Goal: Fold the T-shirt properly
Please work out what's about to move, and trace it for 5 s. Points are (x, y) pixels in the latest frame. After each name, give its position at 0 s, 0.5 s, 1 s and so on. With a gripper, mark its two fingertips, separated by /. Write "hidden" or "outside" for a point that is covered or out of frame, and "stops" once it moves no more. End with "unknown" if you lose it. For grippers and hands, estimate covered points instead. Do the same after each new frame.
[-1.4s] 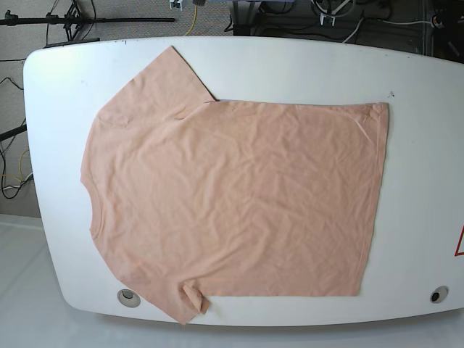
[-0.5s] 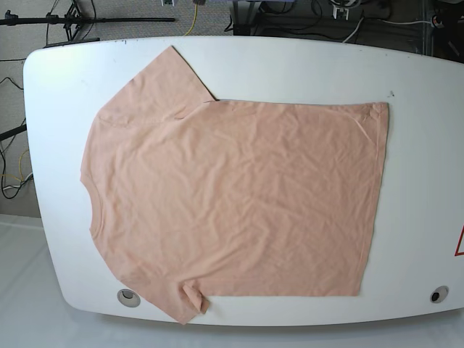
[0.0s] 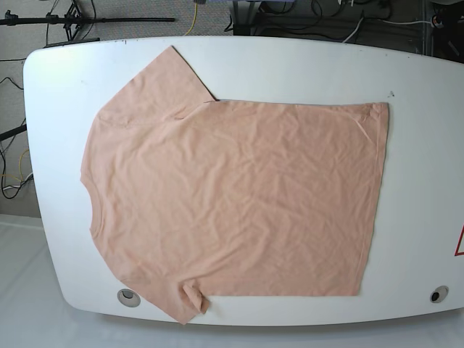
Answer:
robot's left gripper: outside outside outside outside (378, 15)/(378, 15) (391, 40)/(391, 40) (392, 54)/(392, 54) (410, 80)/(409, 79) (405, 94)/(401, 93) (400, 104)/(400, 104) (408, 111)/(398, 109)
robot's right gripper: outside outside outside outside outside (95, 1)/(95, 1) (91, 34)/(91, 34) (79, 59)/(78, 59) (69, 76)/(63, 77) (53, 108)/(48, 109) (73, 100)/(67, 101)

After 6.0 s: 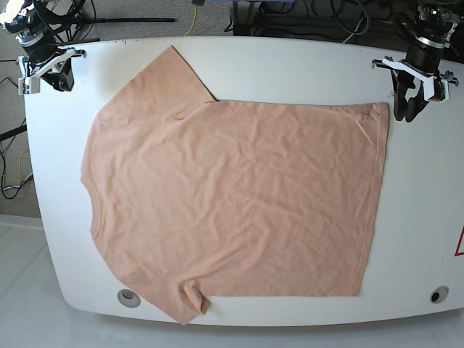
robot's left gripper: (410, 119)/(403, 118) (411, 121)/(399, 119) (409, 123)/(395, 121) (413, 122)/(399, 121) (409, 124)/(394, 124) (411, 124)/(397, 124) (412, 123)/(398, 123) (409, 120)/(395, 120) (409, 118)/(397, 119) (409, 117)/(396, 118) (412, 120)/(399, 121)
robot's right gripper: (69, 90)/(64, 90) (74, 87)/(69, 87) (82, 92)/(77, 92) (96, 92)/(83, 94) (87, 94)/(79, 95) (87, 94)/(79, 94) (95, 93)/(85, 93) (100, 92)/(86, 93) (101, 91)/(88, 92) (106, 91)/(93, 92) (115, 87)/(102, 88)

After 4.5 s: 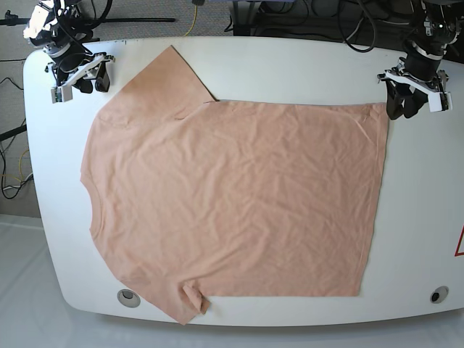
robot's left gripper: (409, 117)/(396, 118) (412, 120)/(399, 121) (410, 117)/(397, 119) (410, 117)/(398, 118) (402, 109)/(388, 110) (407, 111)/(392, 113) (406, 113)/(391, 116) (410, 112)/(396, 115) (422, 112)/(409, 115) stops
robot's right gripper: (106, 91)/(93, 92) (115, 87)/(102, 88) (118, 85)/(104, 86) (133, 83)/(119, 86) (131, 82)/(118, 84) (133, 84)/(119, 86) (138, 85)/(124, 88) (143, 88)/(137, 90) (145, 88)/(134, 90) (130, 88)/(120, 89) (144, 90)/(134, 91)

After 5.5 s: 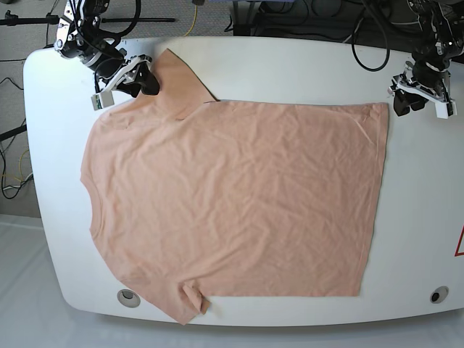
robot's left gripper: (416, 110)/(403, 114) (414, 109)/(401, 113) (413, 105)/(399, 110) (413, 104)/(399, 108) (404, 104)/(390, 108) (399, 111)/(387, 117) (392, 108)/(383, 115) (387, 110)/(381, 114) (384, 111)/(377, 115) (382, 108)/(382, 108) (382, 101)/(381, 101)
robot's right gripper: (155, 89)/(145, 91) (145, 92)/(135, 93) (144, 92)/(133, 93) (148, 89)/(138, 91) (146, 90)/(139, 91) (147, 91)/(138, 92) (147, 90)/(140, 91) (146, 90)/(145, 90) (146, 89)/(146, 89) (146, 89)/(145, 89) (145, 84)/(145, 84)

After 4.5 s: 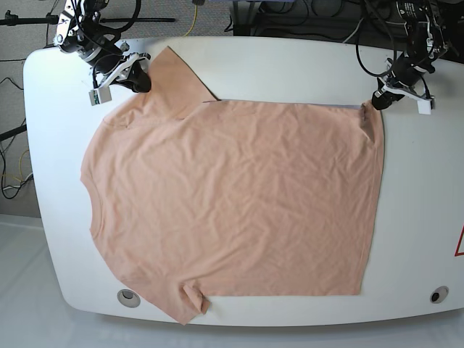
peach T-shirt: (227, 190) (227, 186) (226, 181) (223, 177) (217, 170) (215, 170) (214, 174) (215, 186) (216, 193) (217, 199) (216, 203)
robot's left gripper: (382, 108)/(382, 108) (382, 101)/(381, 101) (390, 100)/(389, 100) (389, 102)/(389, 102) (388, 94)/(388, 94) (395, 100)/(395, 100) (399, 115)/(398, 115) (402, 134)/(402, 134) (400, 143)/(400, 144) (396, 154)/(396, 154) (396, 166)/(396, 166)
robot's right gripper: (146, 89)/(145, 89) (145, 84)/(145, 84) (140, 76)/(139, 76) (131, 74)/(131, 74) (118, 71)/(117, 71) (111, 75)/(111, 75) (113, 90)/(112, 90) (110, 112)/(110, 112) (108, 128)/(108, 128) (106, 143)/(105, 144) (105, 161)/(104, 161)

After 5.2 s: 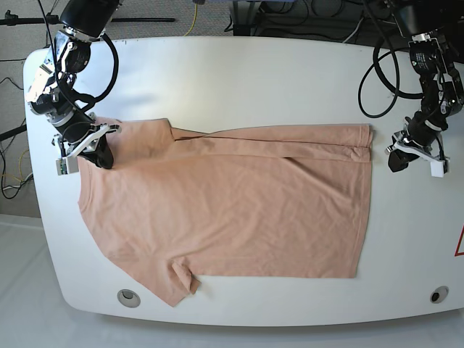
robot's left gripper: (398, 170)/(397, 170) (395, 179)/(394, 179) (397, 181)/(396, 182) (400, 176)/(397, 178) (385, 173)/(382, 174) (385, 178)/(379, 181) (384, 179)/(369, 184) (389, 203)/(375, 204) (387, 196)/(380, 195) (381, 182)/(360, 178) (382, 181)/(365, 176)
robot's right gripper: (109, 166)/(108, 166) (115, 170)/(114, 170) (117, 174)/(116, 174) (130, 180)/(126, 180) (130, 175)/(130, 175) (132, 184)/(129, 184) (139, 183)/(126, 184) (129, 181)/(113, 184) (127, 185)/(110, 190) (124, 170)/(106, 175) (124, 172)/(106, 177)

